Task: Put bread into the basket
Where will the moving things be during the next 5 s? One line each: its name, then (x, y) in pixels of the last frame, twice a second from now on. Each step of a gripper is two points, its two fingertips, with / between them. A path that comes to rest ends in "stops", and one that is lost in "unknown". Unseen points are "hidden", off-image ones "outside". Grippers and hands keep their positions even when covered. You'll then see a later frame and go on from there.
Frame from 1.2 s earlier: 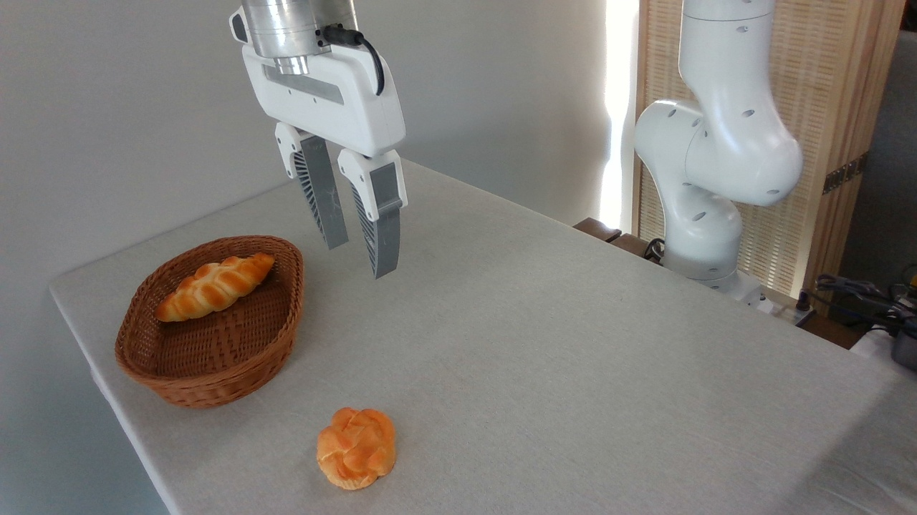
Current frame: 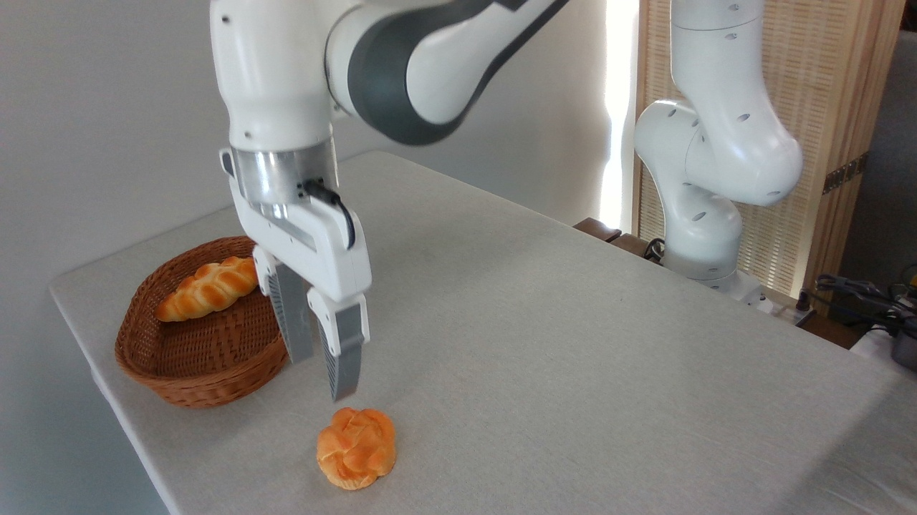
round braided bread roll: (357, 448) (357, 448) (357, 449) (357, 451) (341, 391) (254, 272) (225, 319) (229, 335) (238, 329) stops
white gripper with gray fingers: (302, 359)/(344, 398) (330, 401)/(370, 441) (337, 422)/(374, 461) (345, 428)/(364, 449) (331, 369)/(347, 385) (249, 255)/(255, 267) (222, 302)/(226, 316) (219, 290)/(232, 329) (219, 280)/(248, 322) (322, 242)/(371, 280) (337, 236)/(387, 272)

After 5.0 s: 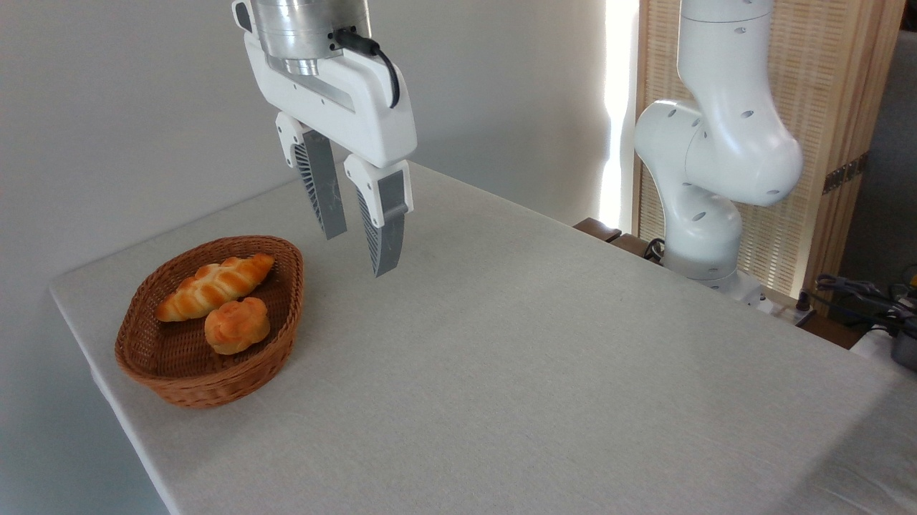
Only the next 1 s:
white gripper with gray fingers: (337, 236)/(387, 272) (344, 243)/(390, 276) (351, 252)/(401, 285)

